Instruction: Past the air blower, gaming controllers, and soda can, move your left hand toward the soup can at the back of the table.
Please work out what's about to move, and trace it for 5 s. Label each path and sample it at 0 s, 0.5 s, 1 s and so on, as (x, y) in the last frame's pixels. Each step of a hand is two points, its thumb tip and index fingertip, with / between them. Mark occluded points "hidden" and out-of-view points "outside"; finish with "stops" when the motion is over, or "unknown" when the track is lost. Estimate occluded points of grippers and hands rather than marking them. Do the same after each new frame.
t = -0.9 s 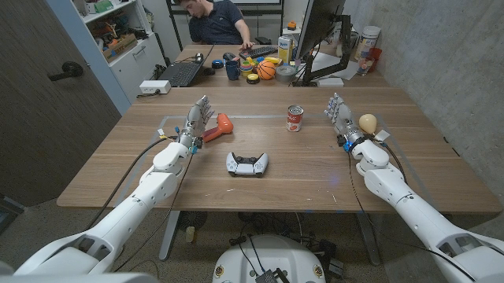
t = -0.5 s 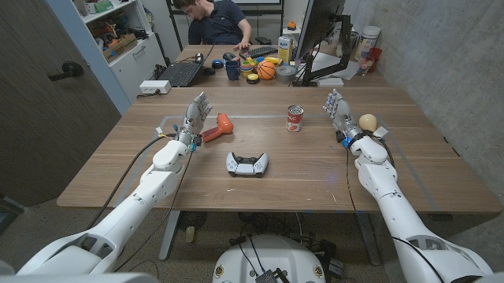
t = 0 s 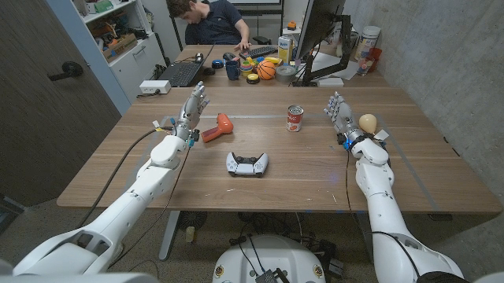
left robot hand: (209, 101)/(202, 82) (206, 90)/(204, 72) (222, 70)/(219, 49) (238, 50)/(234, 26) (257, 39)/(254, 12) (277, 45)/(277, 15) (288, 62)/(292, 34) (299, 79)/(308, 52) (298, 97)/(312, 71) (298, 108)/(316, 85) (298, 116)/(313, 96)
right robot hand: (325, 110)/(336, 92) (326, 112)/(337, 94) (327, 113)/(339, 95) (328, 114)/(340, 96) (328, 114)/(341, 97) (328, 114)/(341, 97) (329, 114)/(342, 97) (329, 115)/(343, 97) stops

